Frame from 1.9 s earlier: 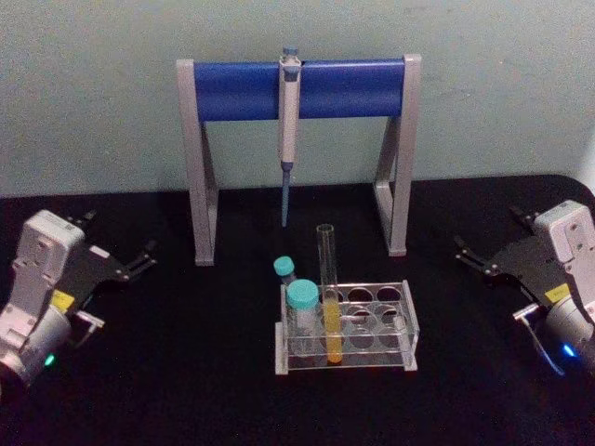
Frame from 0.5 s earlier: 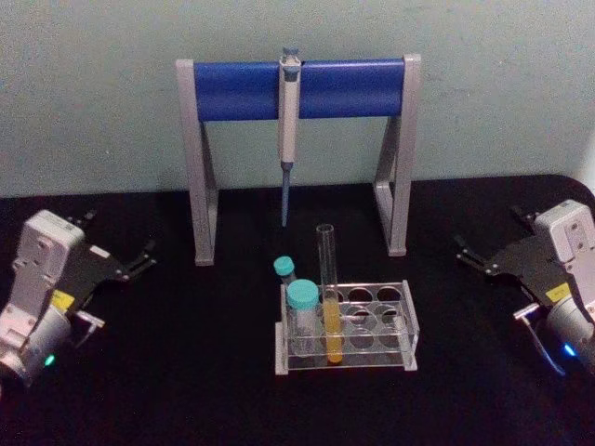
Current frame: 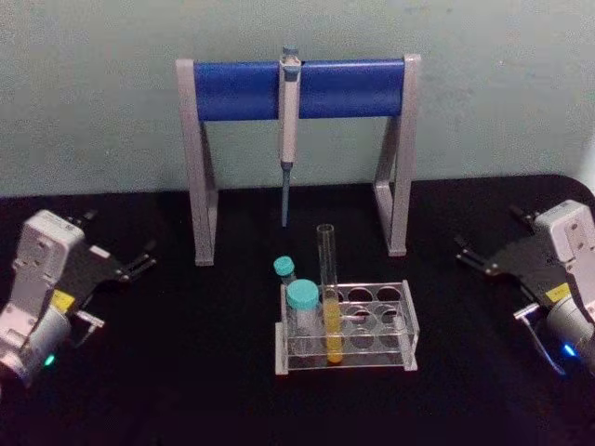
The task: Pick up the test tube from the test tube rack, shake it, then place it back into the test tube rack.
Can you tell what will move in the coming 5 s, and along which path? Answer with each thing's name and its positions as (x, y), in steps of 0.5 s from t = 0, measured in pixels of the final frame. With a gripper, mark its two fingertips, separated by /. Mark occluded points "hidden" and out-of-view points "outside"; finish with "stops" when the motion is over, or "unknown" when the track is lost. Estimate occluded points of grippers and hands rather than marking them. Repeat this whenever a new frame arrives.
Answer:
robot's right gripper: (461, 238)/(515, 209) (461, 238)/(515, 209) (461, 244)/(514, 214) (428, 276)/(481, 244) (370, 296)/(418, 261) (327, 288)/(371, 252) (312, 278)/(355, 245) (311, 276)/(353, 243) (313, 273)/(350, 245) (324, 265)/(341, 252) (328, 263)/(339, 255)

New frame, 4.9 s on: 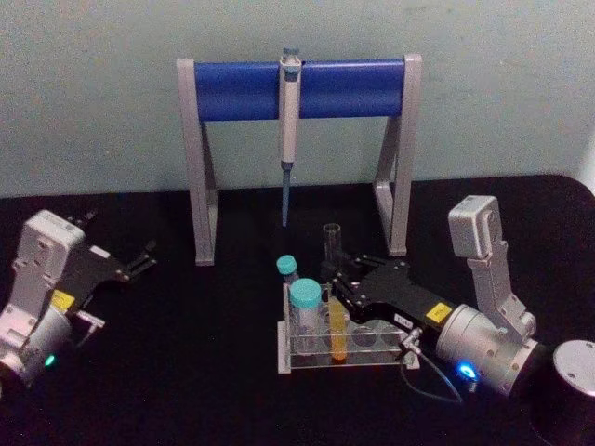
glass test tube with orange liquid: (335, 292) (337, 289) (339, 289) (342, 283) (351, 246) (359, 208) (379, 222) (363, 224) (358, 208) (380, 198) (394, 224)
robot's right gripper: (328, 263)/(339, 255) (329, 263)/(339, 255) (335, 264)/(345, 255) (338, 262)/(349, 252) (346, 228)/(358, 218) (358, 184)/(370, 175) (360, 177)/(372, 169) (352, 214)/(363, 204) (356, 179)/(368, 170) (377, 174)/(390, 166) (394, 203)/(406, 194)

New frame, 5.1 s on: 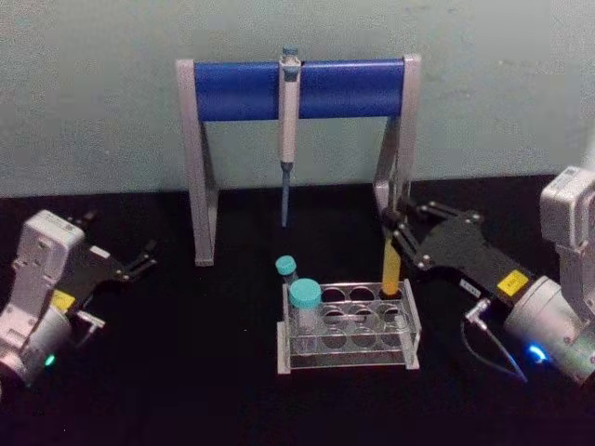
glass test tube with orange liquid: (396, 230) (356, 237) (364, 223) (372, 209) (375, 204) (398, 209) (389, 245) (355, 226) (370, 214) stops
robot's right gripper: (390, 210)/(402, 201) (353, 212)/(364, 203) (367, 182)/(379, 174) (372, 181)/(385, 173) (373, 181)/(386, 173) (398, 186)/(411, 178) (385, 221)/(398, 211) (356, 201)/(367, 192) (373, 186)/(385, 178) stops

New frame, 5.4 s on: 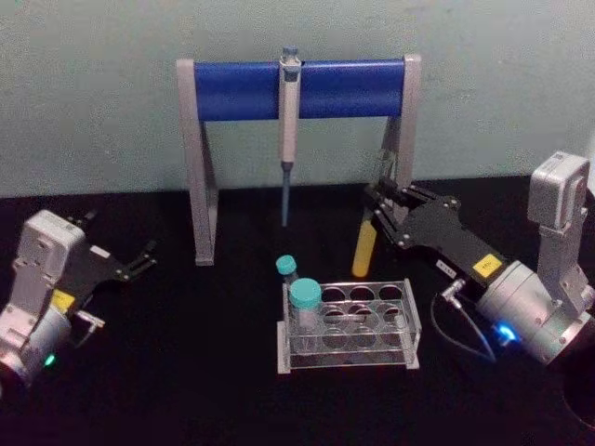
glass test tube with orange liquid: (373, 213) (365, 231) (357, 249) (349, 267) (344, 272) (341, 279) (339, 289) (339, 295) (339, 296) (336, 293) (333, 293)
robot's right gripper: (371, 189)/(383, 181) (347, 227)/(357, 217) (344, 245)/(354, 234) (345, 243)/(355, 232) (343, 246)/(353, 236) (336, 258)/(346, 248) (334, 267)/(344, 258) (335, 273)/(345, 264) (336, 273)/(346, 264) (329, 278)/(349, 259) (320, 287)/(358, 251)

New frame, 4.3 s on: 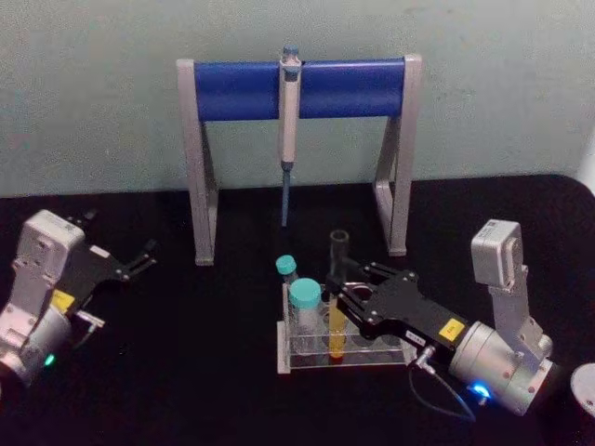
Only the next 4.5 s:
robot's right gripper: (333, 275)/(347, 262) (322, 284)/(355, 253) (319, 288)/(360, 250) (346, 231)/(396, 193) (431, 214)/(492, 192) (435, 274)/(491, 258) (430, 290)/(485, 275) stops

